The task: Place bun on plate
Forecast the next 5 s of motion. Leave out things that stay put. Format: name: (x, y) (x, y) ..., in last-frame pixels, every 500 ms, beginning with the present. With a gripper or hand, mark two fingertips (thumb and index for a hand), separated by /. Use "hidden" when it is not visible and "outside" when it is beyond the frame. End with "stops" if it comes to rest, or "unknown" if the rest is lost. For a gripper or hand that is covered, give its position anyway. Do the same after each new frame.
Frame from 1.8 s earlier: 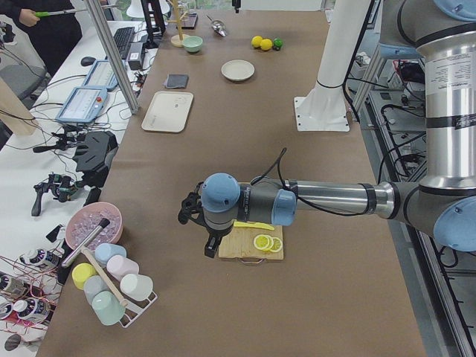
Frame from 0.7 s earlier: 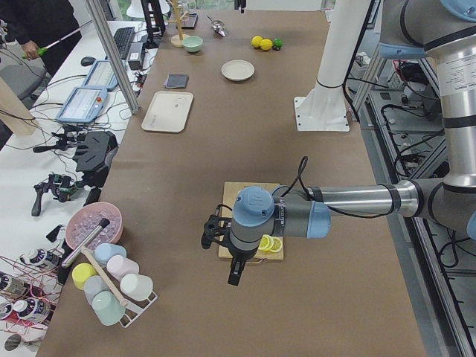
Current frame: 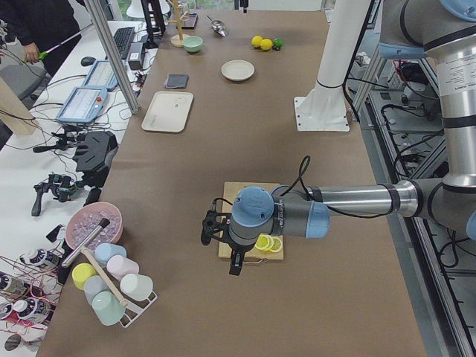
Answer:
round cream plate: (238, 70) (238, 70) (238, 70) (238, 70) (238, 70) (238, 70) (238, 70) (239, 70) (238, 72) (236, 79) (241, 96)
robot's left gripper: (234, 267)/(239, 239) (233, 266)/(238, 237) (232, 259)/(238, 231) (232, 256)/(238, 228) (230, 255)/(236, 227) (229, 255)/(234, 226) (226, 251)/(230, 222) (223, 247)/(226, 218) (221, 245)/(225, 217) (219, 243)/(222, 215) (218, 220)/(219, 194)
robot's right gripper: (244, 12)/(241, 7) (244, 13)/(241, 8) (244, 13)/(240, 9) (243, 13)/(239, 9) (237, 20)/(234, 16) (233, 46)/(231, 41) (236, 62)/(234, 58) (236, 64)/(235, 62) (234, 62)/(234, 61) (232, 68)/(232, 68) (239, 87)/(239, 87)

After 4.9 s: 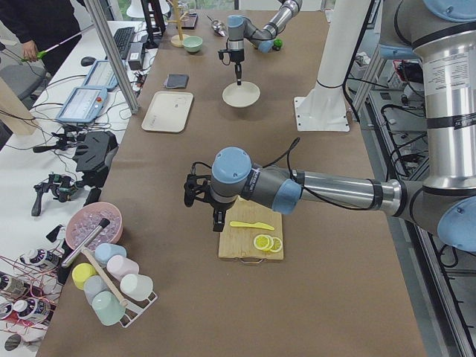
round cream plate: (241, 94) (242, 102) (243, 109) (244, 113) stops
small pale bun: hidden hidden (247, 194) (247, 194) (245, 195) (244, 195) (244, 192) (244, 179) (239, 150) (237, 124) (246, 110)
robot's left gripper: (217, 224)/(219, 198) (224, 204)/(223, 182) (234, 198)/(231, 179) (242, 198)/(238, 180) (246, 200)/(241, 183) (248, 203)/(243, 189) (249, 201)/(247, 192) (249, 186)/(248, 182) (240, 159)/(239, 154) (240, 125)/(238, 121) (249, 115)/(248, 111)
robot's right gripper: (238, 85)/(238, 85) (240, 99)/(240, 98) (241, 102)/(241, 102) (242, 103)/(242, 103) (242, 105)/(242, 102) (242, 104)/(242, 99) (242, 104)/(242, 99) (241, 102)/(241, 97) (234, 94)/(234, 89) (224, 76)/(224, 72) (222, 62)/(221, 59)

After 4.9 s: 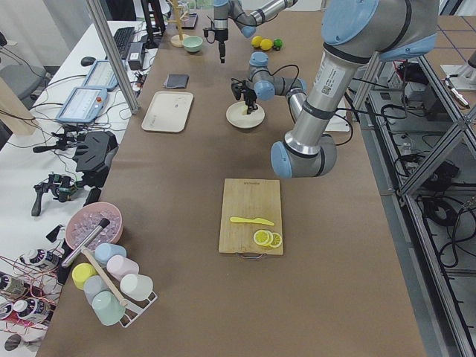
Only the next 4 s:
human hand on the left: outside outside outside outside (43, 8)/(41, 12) (37, 13)/(36, 19) (36, 21)/(37, 27) (34, 20)/(35, 27) (29, 9)/(30, 14)
robot's left gripper: (248, 115)/(246, 111) (252, 116)/(250, 111) (252, 118)/(249, 111) (245, 119)/(241, 107) (225, 134)/(226, 120) (208, 183)/(216, 165) (212, 239)/(222, 217) (212, 251)/(222, 227) (211, 252)/(220, 228)
robot's right gripper: (221, 64)/(221, 60) (223, 60)/(222, 56) (225, 58)/(224, 54) (226, 55)/(225, 51) (225, 42)/(223, 38) (225, 23)/(222, 18) (228, 7)/(224, 2) (231, 2)/outside (232, 0)/outside

